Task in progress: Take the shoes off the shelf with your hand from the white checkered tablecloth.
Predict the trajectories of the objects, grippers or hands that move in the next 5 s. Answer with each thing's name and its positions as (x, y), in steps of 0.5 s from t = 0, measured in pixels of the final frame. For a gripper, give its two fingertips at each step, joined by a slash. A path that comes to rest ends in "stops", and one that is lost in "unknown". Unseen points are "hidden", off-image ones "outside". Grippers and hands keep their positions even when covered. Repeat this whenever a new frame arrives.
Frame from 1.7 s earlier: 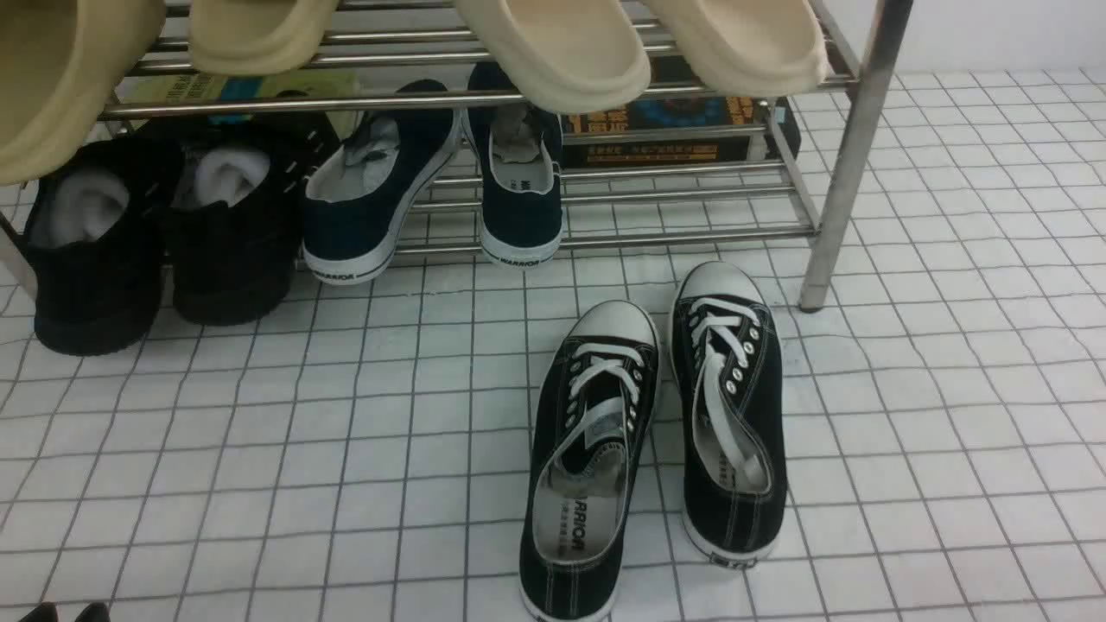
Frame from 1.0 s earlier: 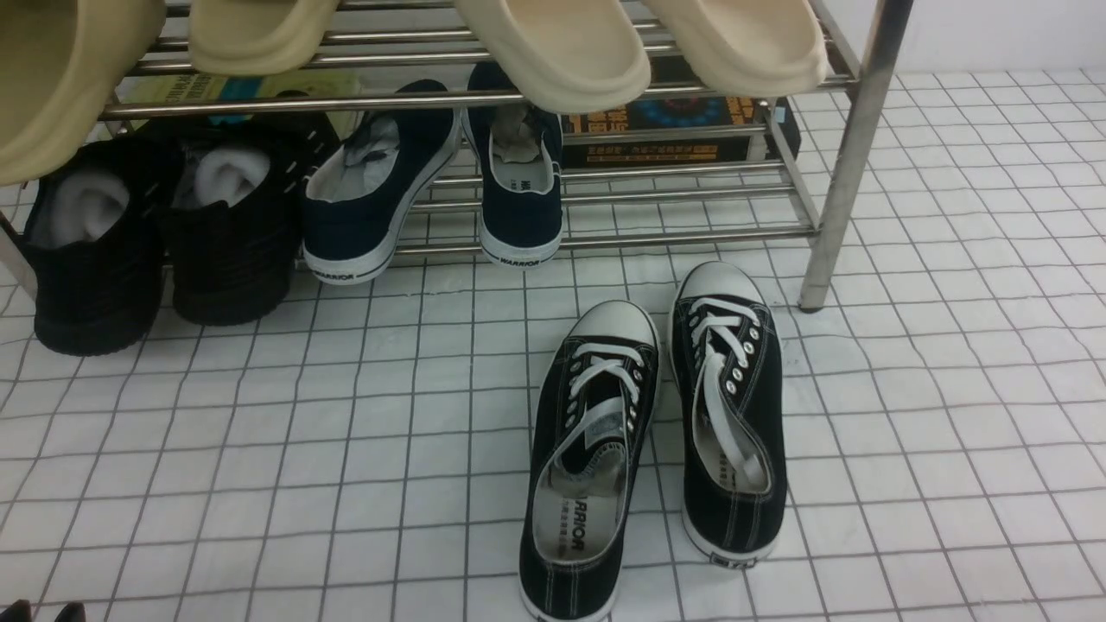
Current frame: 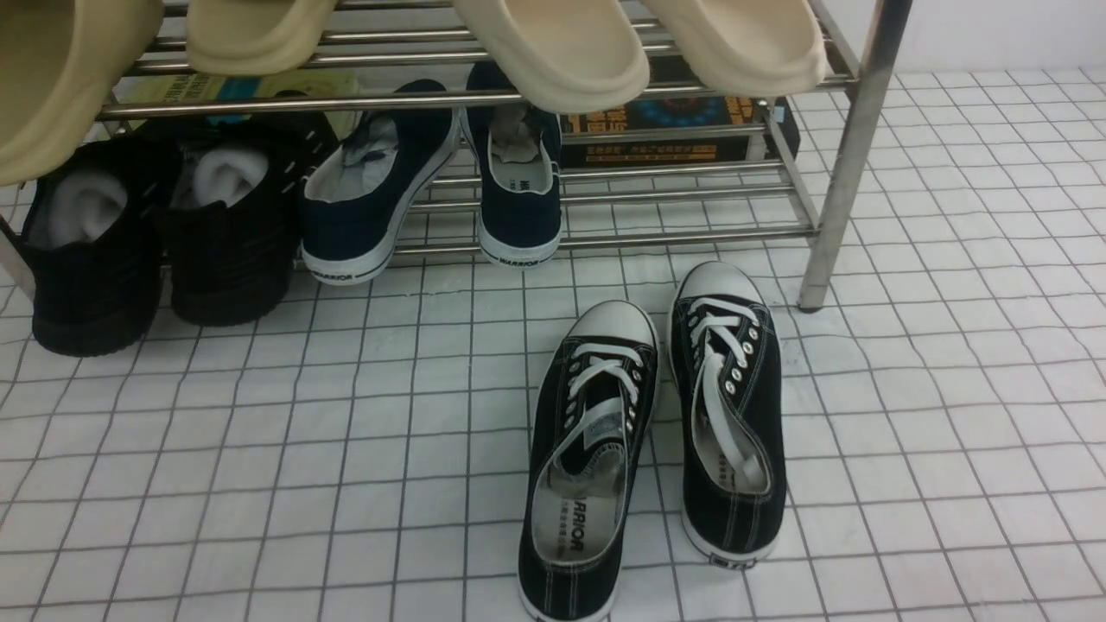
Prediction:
black knit sneaker: (100, 238) (100, 238) (100, 238) (100, 238) (100, 238) (100, 239) (99, 243) (89, 244) (70, 251) (60, 289) (61, 340)
robot's left gripper: outside (189, 393)/(189, 393) outside outside/(3, 245) outside/(28, 236) (25, 289)/(52, 236) (46, 289)/(56, 267) (44, 259)/(46, 254) outside/(1, 204) outside outside

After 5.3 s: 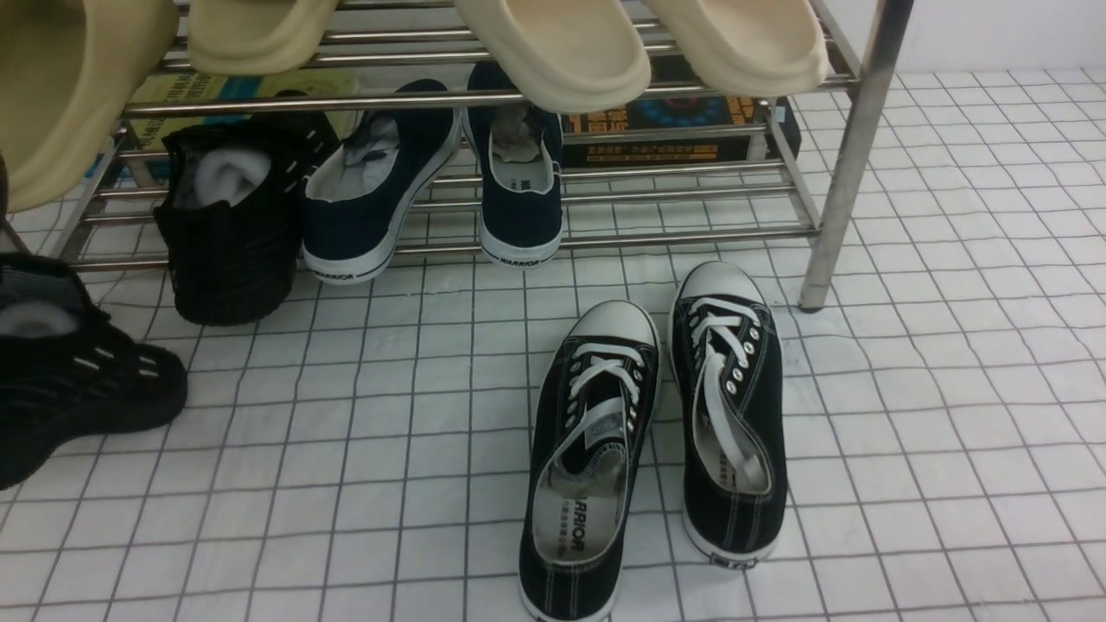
black knit sneaker: (62, 371) (66, 449) (69, 464) (72, 480) (74, 489) stops
beige slipper: (66, 78) (66, 78) (66, 78) (66, 78) (67, 60) (70, 46) stops
robot's left gripper: outside outside outside outside (25, 195)/(25, 195) (23, 133)/(24, 133) (44, 131)/(46, 130) (13, 119)/(38, 107) (184, 246)/(250, 223) (169, 249)/(233, 223) (177, 236)/(244, 208)

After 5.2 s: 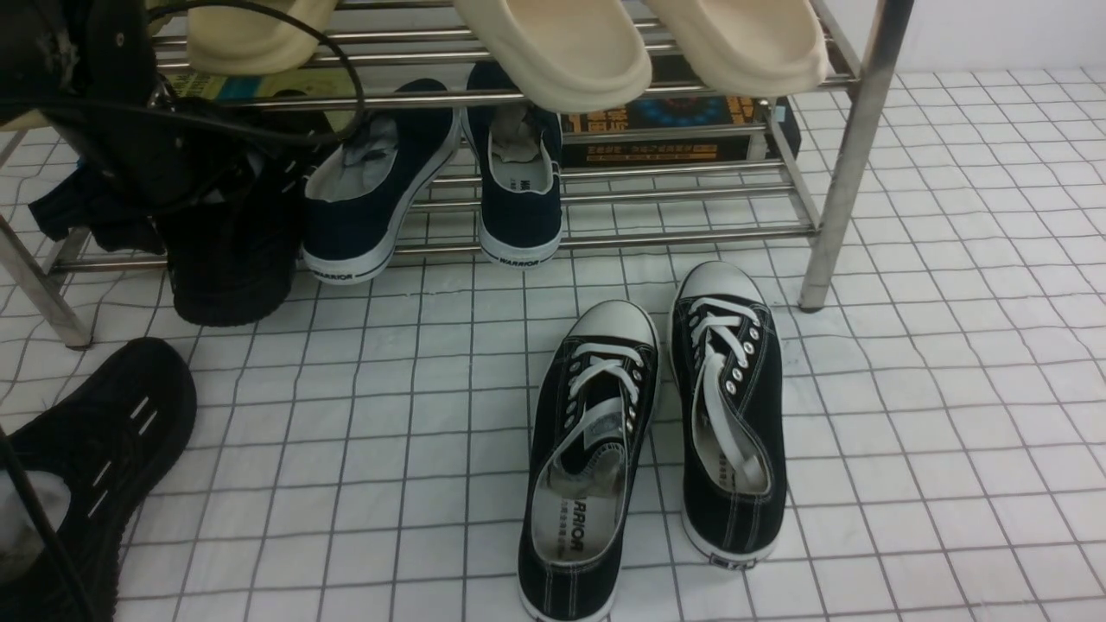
black knit sneaker: (238, 214) (238, 214) (223, 223) (204, 233) (167, 303) (215, 410) (226, 441) (249, 494) stops
robot's left gripper: (183, 239)/(253, 210) (160, 210)/(233, 182) (197, 237)/(231, 225) (162, 226)/(166, 224) (123, 268)/(128, 266) (148, 368)/(153, 366) (149, 375)/(155, 373) (167, 499)/(187, 494) (147, 467)/(223, 468) (169, 470)/(239, 481) (207, 503)/(233, 505)

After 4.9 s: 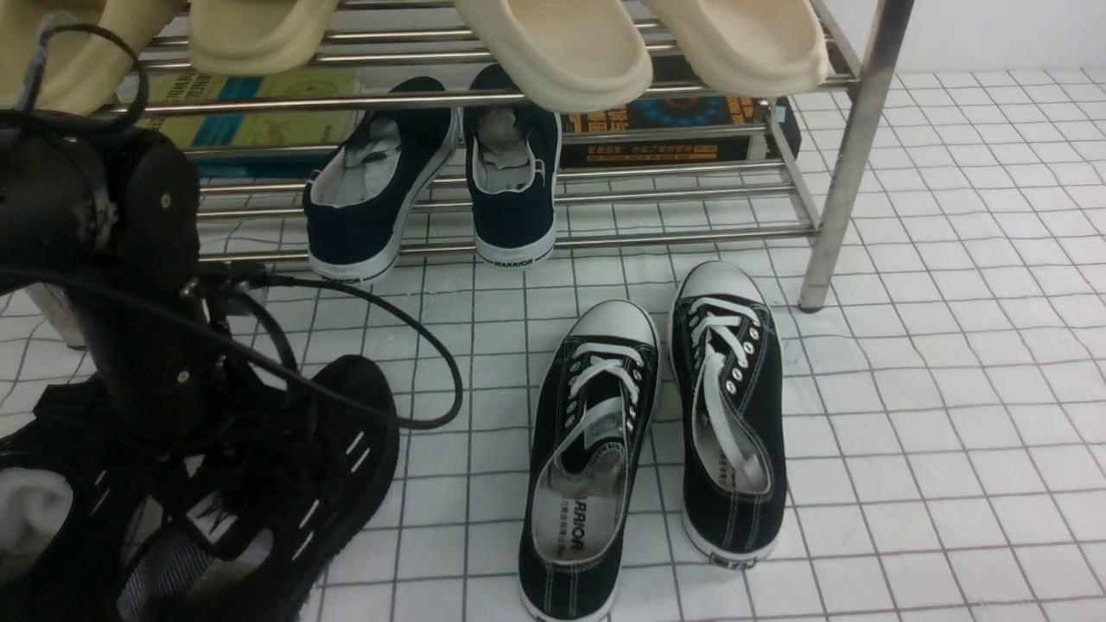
black knit sneaker: (257, 505) (216, 491) stops
robot's left gripper: (191, 500)/(245, 505) (179, 480)/(190, 479) (169, 473)/(182, 472) (149, 400)/(211, 397) (34, 321)/(56, 321) (103, 523)/(103, 523) (129, 528)/(131, 528) (112, 551)/(116, 551) (17, 605)/(25, 604) outside outside

